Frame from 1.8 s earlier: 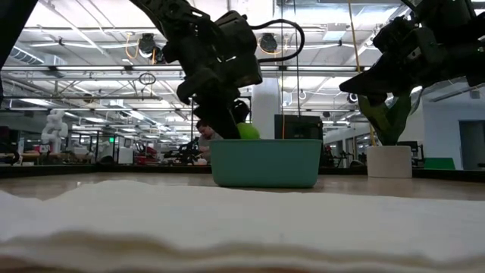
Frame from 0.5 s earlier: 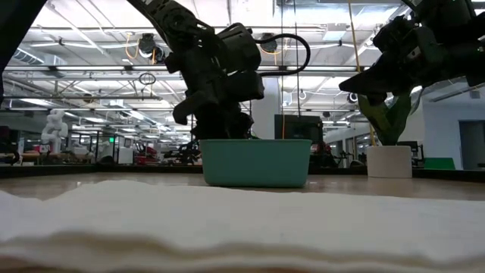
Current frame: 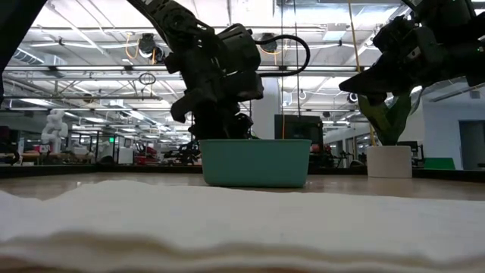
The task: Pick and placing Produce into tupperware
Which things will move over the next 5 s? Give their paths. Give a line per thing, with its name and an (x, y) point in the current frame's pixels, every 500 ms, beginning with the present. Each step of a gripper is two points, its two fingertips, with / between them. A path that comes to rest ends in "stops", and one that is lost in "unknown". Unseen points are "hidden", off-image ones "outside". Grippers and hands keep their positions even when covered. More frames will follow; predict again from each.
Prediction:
robot's left gripper: (248, 167)/(234, 166) (249, 166)/(234, 164) (252, 169)/(236, 167) (258, 149)/(244, 147) (259, 131)/(250, 133) (247, 128)/(246, 129) (224, 52)/(224, 52) (193, 7)/(193, 7) outside outside (135, 10)/(135, 10)
robot's right gripper: (338, 88)/(338, 88) (338, 88)/(338, 88) (338, 88)/(338, 88) (338, 88)/(338, 88) (338, 89)/(338, 89) (338, 89)/(338, 89) (336, 79)/(336, 79) (337, 62)/(337, 62) (337, 59)/(337, 59) (337, 58)/(337, 58) (350, 46)/(350, 46)

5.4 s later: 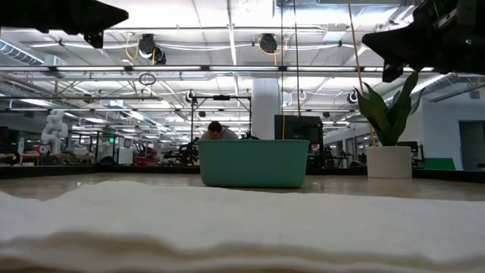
robot's left gripper: (128, 16)/(128, 16) (122, 28)/(122, 28) (103, 34)/(103, 34) (110, 44)/(110, 44) (108, 50)/(108, 50) (106, 61)/(106, 61) (105, 65)/(104, 64) (115, 73)/(113, 72) stops
robot's right gripper: (361, 41)/(361, 41) (363, 61)/(363, 61) (367, 61)/(367, 61) (367, 58)/(367, 58) (367, 61)/(367, 61) (367, 67)/(367, 67) (367, 68)/(367, 68) (366, 69)/(366, 69) stops

